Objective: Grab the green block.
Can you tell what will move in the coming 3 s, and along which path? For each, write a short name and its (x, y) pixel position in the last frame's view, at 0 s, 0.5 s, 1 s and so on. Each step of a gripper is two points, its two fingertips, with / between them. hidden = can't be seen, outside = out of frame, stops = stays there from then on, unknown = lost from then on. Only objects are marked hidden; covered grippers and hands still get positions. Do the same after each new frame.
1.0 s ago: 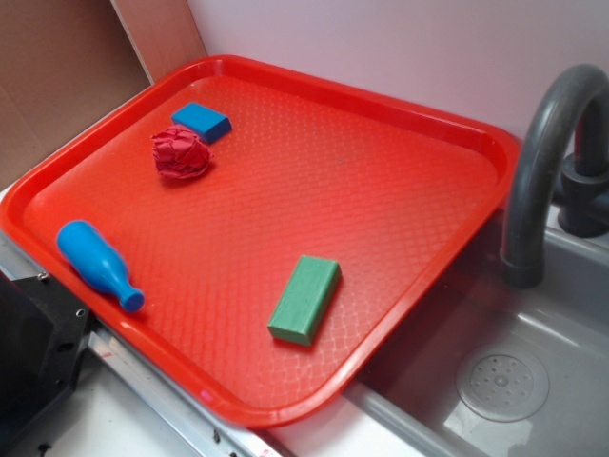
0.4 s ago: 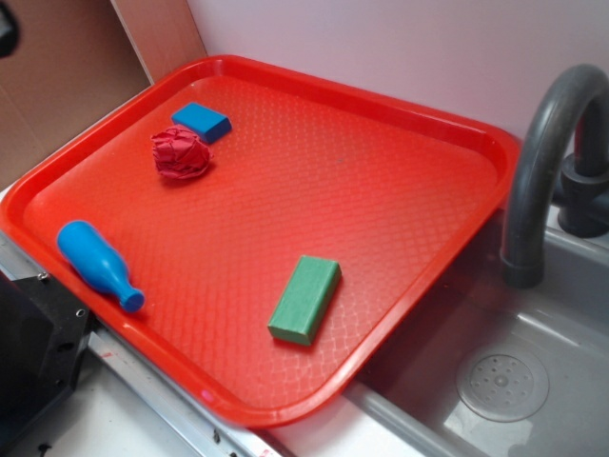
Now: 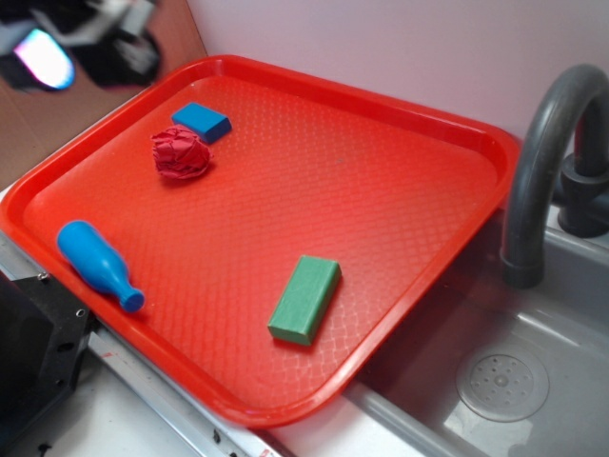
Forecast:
green block: (304, 299) (304, 299) (304, 299) (302, 300) (254, 247) (197, 182) (139, 116)
robot's right gripper: (67, 81)/(135, 74) (214, 176)/(301, 185) (274, 242)/(361, 256) (275, 286)/(356, 303) (293, 304)/(363, 323) (260, 301)/(313, 318) (154, 110)/(193, 118)

